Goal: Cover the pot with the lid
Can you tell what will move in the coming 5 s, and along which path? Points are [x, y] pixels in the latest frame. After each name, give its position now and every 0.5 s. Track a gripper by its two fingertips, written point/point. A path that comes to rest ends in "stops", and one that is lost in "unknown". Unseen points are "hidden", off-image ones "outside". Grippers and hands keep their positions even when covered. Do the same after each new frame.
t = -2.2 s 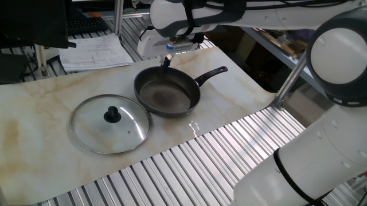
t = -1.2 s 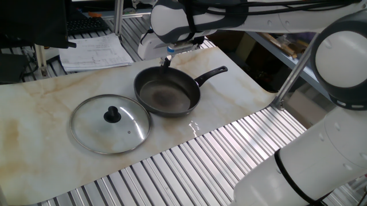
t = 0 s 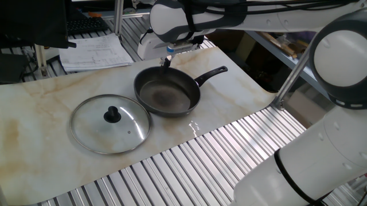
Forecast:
gripper: [163, 74]/[163, 74] [163, 74]/[163, 74] [163, 74]/[163, 74] [162, 77]/[162, 77] [158, 79]/[158, 79] [147, 85]/[147, 85] [142, 86]/[142, 86] [141, 84]/[141, 84] [142, 85]/[142, 85] [141, 87]/[141, 87] [135, 87]/[135, 87]

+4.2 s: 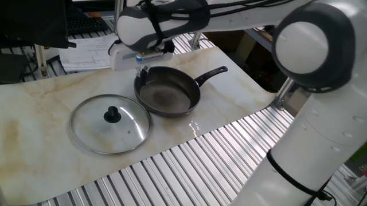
gripper: [142, 85]/[142, 85] [138, 87]/[138, 87] [131, 89]/[131, 89] [120, 95]/[120, 95] [118, 96]/[118, 96] [115, 100]/[115, 100] [112, 101]/[112, 101] [112, 101]/[112, 101] [112, 101]/[112, 101] [115, 101]/[108, 102] [123, 103]/[100, 107]

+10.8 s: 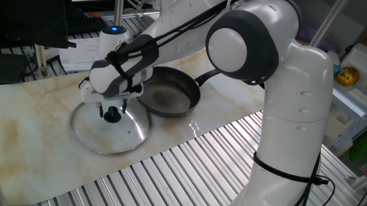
glass lid with black knob: [110, 124] [110, 124] [110, 124] [110, 124] [109, 123] [108, 119] [106, 114] [107, 109] [115, 99] [123, 93] [131, 88]
gripper: [124, 112]/[102, 116] [124, 112]/[102, 116] [124, 112]/[102, 116] [117, 114]/[109, 115] [116, 113]/[108, 114] [114, 113]/[105, 114] [112, 111]/[103, 111] [113, 98]/[104, 99] [122, 87]/[114, 88] [129, 83]/[121, 84] [139, 76]/[132, 78]

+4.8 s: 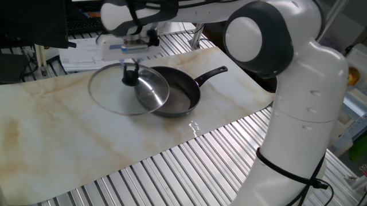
glass lid with black knob: [129, 89] [137, 87] [146, 85] [147, 85] [147, 85] [150, 84] [160, 84] [167, 86] [169, 84] stops
gripper: [134, 78]/[126, 80] [145, 75]/[138, 76] [153, 75]/[147, 76] [154, 74]/[147, 75] [154, 74]/[147, 75] [156, 73]/[149, 75] [163, 73]/[157, 75] [172, 76]/[166, 77] [174, 74]/[169, 75] stops

